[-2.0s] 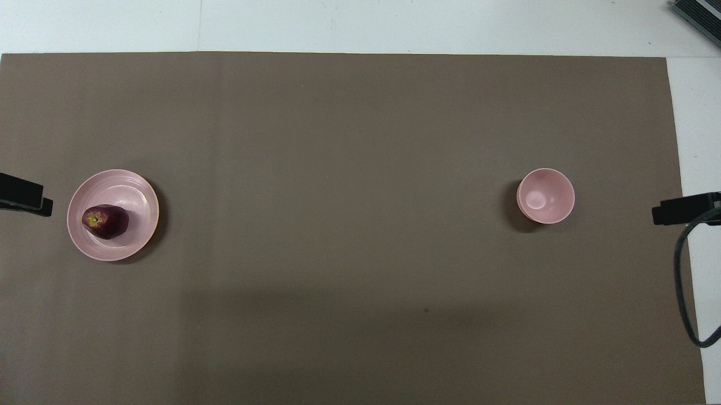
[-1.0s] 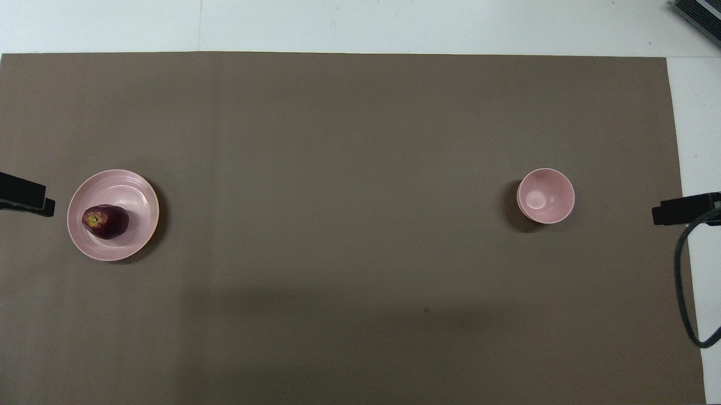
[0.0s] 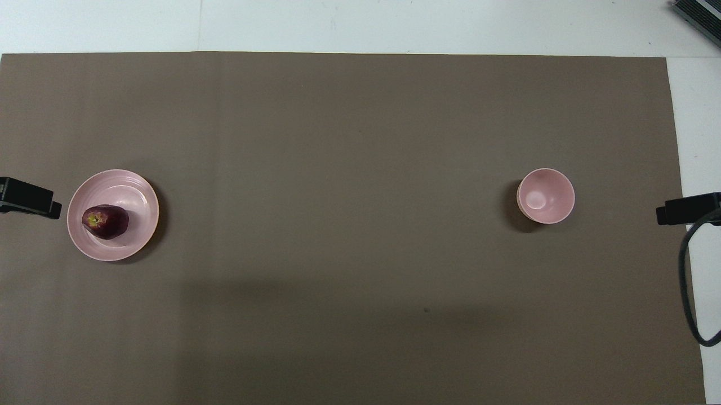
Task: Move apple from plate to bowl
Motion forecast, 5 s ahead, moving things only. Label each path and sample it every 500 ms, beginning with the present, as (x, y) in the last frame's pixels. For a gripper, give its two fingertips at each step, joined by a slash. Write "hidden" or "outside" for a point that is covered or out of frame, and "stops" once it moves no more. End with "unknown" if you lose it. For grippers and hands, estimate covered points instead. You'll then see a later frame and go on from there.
dark red apple: (106, 222) (106, 222) (106, 222) (106, 222) (106, 222) (108, 223) (107, 221) (102, 214) (99, 202) (121, 197) (177, 202)
robot's left gripper: (52, 211)/outside (56, 207)/outside (75, 207)/(25, 199) (96, 211)/(53, 201) (115, 221)/(75, 212) (129, 228)/(91, 219) (125, 228)/(95, 219) (117, 219)/(86, 209) (111, 204)/(76, 196) (131, 198)/(91, 193) (200, 202)/(159, 201)
robot's right gripper: outside/(665, 217) outside/(669, 217) outside/(669, 217) outside/(669, 217) outside/(669, 217) outside/(670, 217) outside/(670, 217) outside/(671, 217) (720, 216)/(651, 220) (628, 199)/(573, 202) (534, 191)/(490, 189)

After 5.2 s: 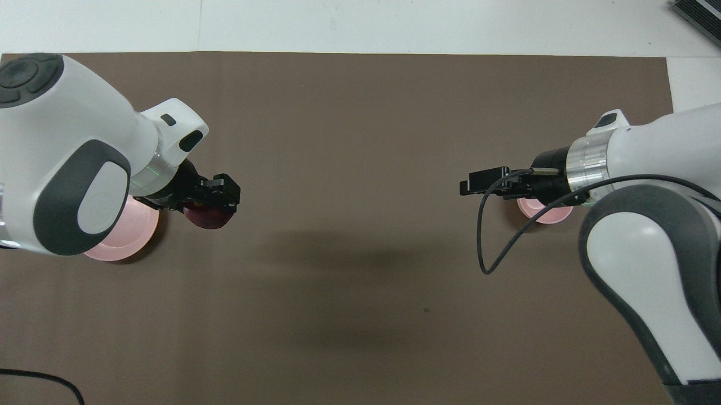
dark red apple: (210, 207) (274, 222) (323, 228) (358, 221) (387, 220) (408, 225) (415, 230) (433, 229) (484, 223) (540, 208) (557, 185)
robot's left gripper: (234, 207)/(193, 210) (295, 213)/(259, 230) (347, 219)/(323, 249) (372, 198)/(359, 240) (412, 197)/(404, 242) (427, 202)/(420, 248) (430, 203)/(423, 249) (417, 193)/(409, 246) (350, 172)/(339, 219) (314, 170)/(294, 210) (267, 165)/(231, 194)
robot's right gripper: (505, 194)/(466, 190) (458, 206)/(428, 195) (438, 209)/(415, 198) (426, 221)/(401, 213) (419, 230)/(398, 220) (417, 235)/(398, 224) (416, 234)/(399, 225) (422, 239)/(405, 230) (489, 230)/(470, 225) (553, 212)/(520, 217) (575, 181)/(539, 196)

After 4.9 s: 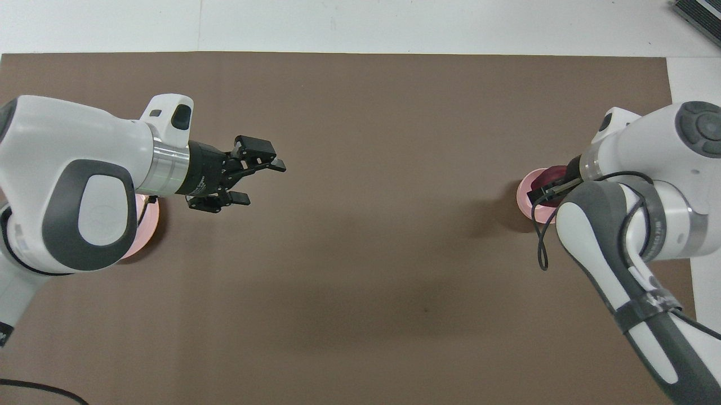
robot's left gripper: (281, 166)/(249, 197) (205, 163)/(162, 180) (130, 158)/(78, 155) (75, 166)/(16, 159) (62, 194)/outside (51, 204)/outside stops
robot's right gripper: (575, 186)/(538, 200) (579, 181)/(544, 199) (574, 183)/(539, 200) (570, 186)/(535, 201) (567, 187)/(533, 202) (570, 186)/(532, 202) (571, 183)/(533, 199) (575, 178)/(535, 193) (596, 171)/(547, 183) (682, 209)/(619, 216) (716, 229)/(651, 230)

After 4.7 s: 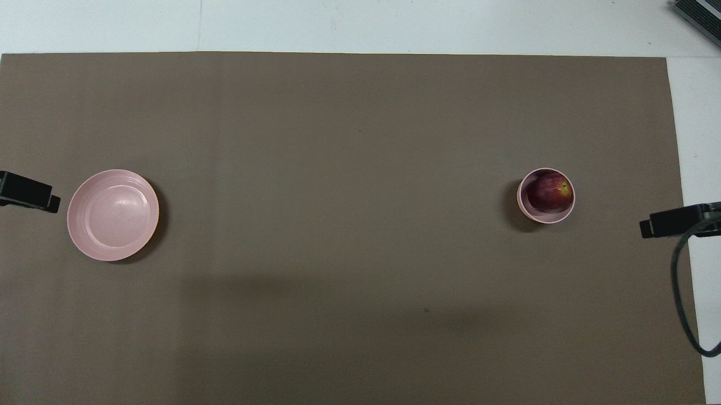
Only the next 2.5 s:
robot's right gripper: (712, 227)/(647, 230) (714, 228)/(650, 229) outside/(669, 228) outside/(664, 226) outside/(665, 221) outside/(664, 221)

